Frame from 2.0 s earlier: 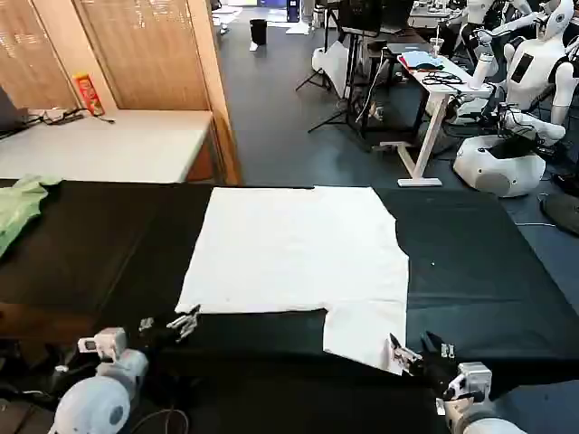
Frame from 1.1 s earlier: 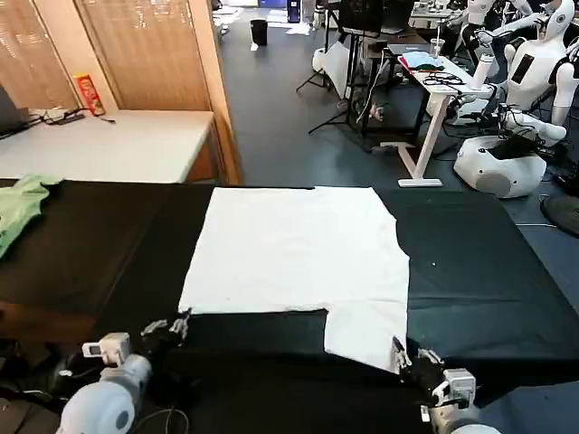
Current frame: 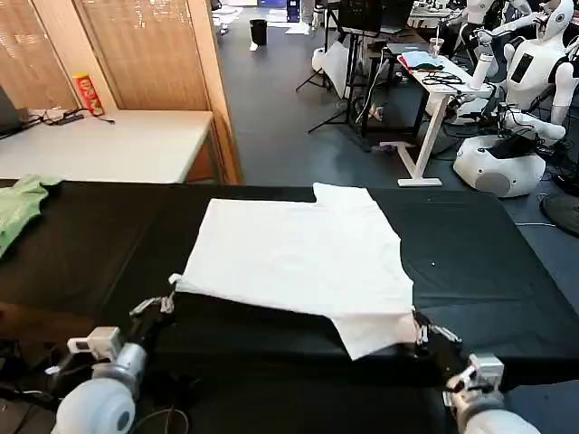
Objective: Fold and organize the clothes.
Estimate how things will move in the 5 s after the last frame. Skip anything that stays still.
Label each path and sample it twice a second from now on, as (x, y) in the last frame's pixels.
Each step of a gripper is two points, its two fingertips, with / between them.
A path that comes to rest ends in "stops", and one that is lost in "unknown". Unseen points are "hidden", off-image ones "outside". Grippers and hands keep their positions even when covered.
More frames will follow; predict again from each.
white T-shirt with printed logo: (303, 265) (300, 249) (299, 245) (299, 245) (299, 245) (300, 252) (300, 269) (297, 280) stops
robot's left gripper: (182, 276)/(182, 276) (188, 261)/(188, 261) (173, 254)/(202, 254) (171, 262)/(200, 262) (189, 276)/(189, 276) (185, 288)/(185, 288) (176, 310)/(176, 310) (145, 330)/(180, 336) (150, 273)/(183, 274) (175, 224)/(202, 224) (189, 224)/(206, 224)
robot's right gripper: (410, 283)/(412, 283) (399, 258)/(401, 258) (375, 256)/(402, 252) (380, 276)/(409, 270) (395, 290)/(397, 289) (407, 305)/(409, 305) (412, 333)/(414, 333) (398, 337)/(432, 329) (397, 245)/(428, 239) (374, 207)/(399, 203) (362, 213)/(386, 210)

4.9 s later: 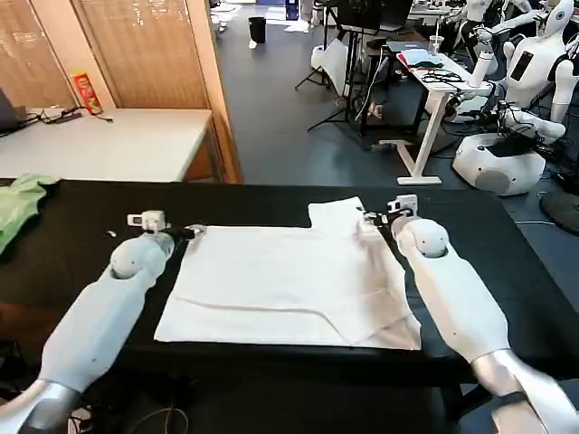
white T-shirt with printed logo: (296, 284) (296, 284) (296, 284) (297, 282) (290, 280) (289, 292) (288, 298) stops
robot's left gripper: (185, 223)/(210, 223) (194, 224)/(208, 223) (203, 228)/(203, 228) (199, 222)/(199, 222) (183, 225)/(183, 225) (174, 255)/(174, 255) (173, 284)/(173, 284) (167, 279)/(167, 279) (154, 292)/(185, 300) (150, 275)/(181, 279) (162, 269)/(189, 267)
robot's right gripper: (363, 211)/(386, 207) (358, 216)/(381, 213) (368, 217)/(370, 217) (375, 206)/(376, 206) (378, 216)/(379, 216) (383, 252)/(383, 252) (383, 281)/(383, 281) (389, 282)/(389, 282) (377, 291)/(405, 280) (393, 257)/(423, 250) (373, 251)/(400, 248)

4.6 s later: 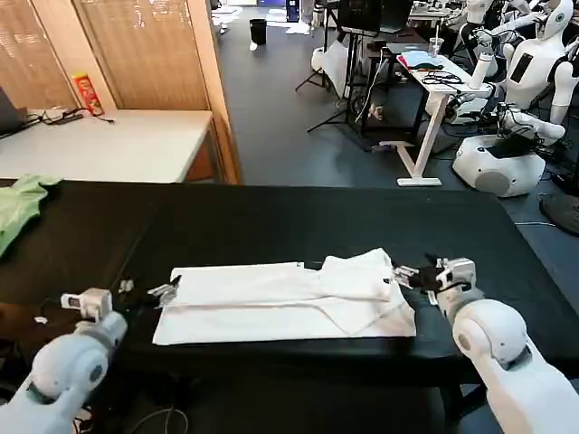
white T-shirt with printed logo: (286, 301) (286, 301) (286, 301) (283, 298) (283, 298) (284, 298) (272, 297) (241, 295) (248, 295) (269, 296) (281, 296)
robot's left gripper: (154, 272)/(184, 274) (168, 269)/(187, 268) (181, 270)/(181, 270) (163, 262)/(191, 263) (150, 266)/(178, 265) (161, 296)/(183, 294) (176, 298)/(176, 298) (142, 276)/(142, 276) (167, 283)/(167, 283) (259, 275)/(259, 275) (309, 285)/(309, 285)
robot's right gripper: (391, 252)/(420, 246) (371, 252)/(396, 249) (380, 248)/(382, 248) (368, 251)/(395, 249) (373, 252)/(403, 249) (384, 255)/(414, 252) (381, 254)/(412, 250) (384, 252)/(415, 248) (388, 257)/(420, 254) (399, 263)/(432, 261) (393, 267)/(425, 264)

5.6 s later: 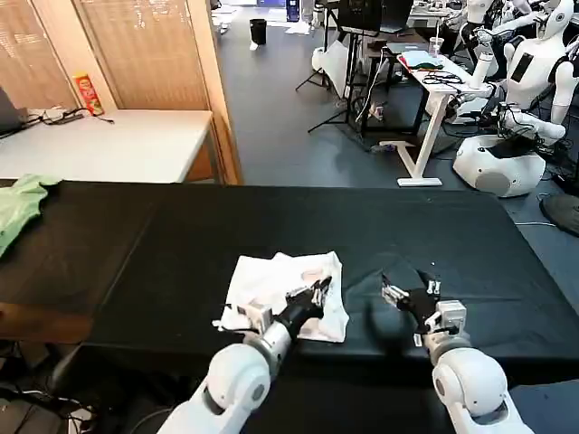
robot's left gripper: (333, 279)/(333, 279) (325, 279)/(354, 281) (268, 245)/(298, 252) (234, 253)/(264, 262) (228, 257)/(258, 265) (222, 266)/(252, 274) (218, 267)/(248, 275) (216, 273)/(245, 278) (221, 276)/(249, 279) (225, 282)/(252, 281) (241, 284)/(241, 284)
robot's right gripper: (384, 270)/(415, 266) (369, 267)/(399, 261) (323, 272)/(351, 260) (323, 272)/(349, 258) (320, 281)/(347, 268) (314, 303)/(340, 286) (359, 306)/(390, 293) (345, 285)/(377, 274) (346, 275)/(375, 266) (360, 270)/(392, 264) (358, 269)/(390, 262)

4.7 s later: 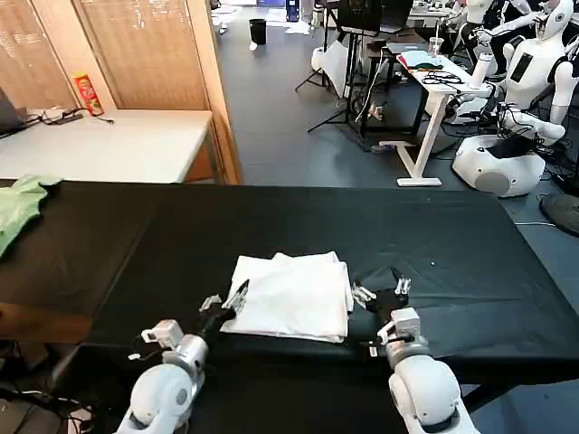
white T-shirt with printed logo: (287, 297) (270, 290) (240, 279) (214, 274) (207, 275) (251, 288) (251, 288) (262, 286) (277, 282) stops
robot's left gripper: (234, 282)/(250, 280) (243, 282)/(243, 282) (210, 256)/(210, 256) (143, 221)/(143, 221) (225, 250)/(257, 260) (270, 253)/(302, 270) (256, 256)/(288, 272) (251, 260)/(283, 276) (242, 266)/(274, 280) (215, 270)/(248, 279) (177, 311)/(211, 318)
robot's right gripper: (357, 269)/(389, 262) (358, 268)/(390, 262) (363, 270)/(395, 264) (355, 271)/(387, 265) (347, 281)/(378, 275) (306, 292)/(335, 286) (294, 291)/(319, 289) (306, 285)/(309, 285) (321, 270)/(347, 267) (355, 276)/(386, 269) (393, 314)/(431, 309)

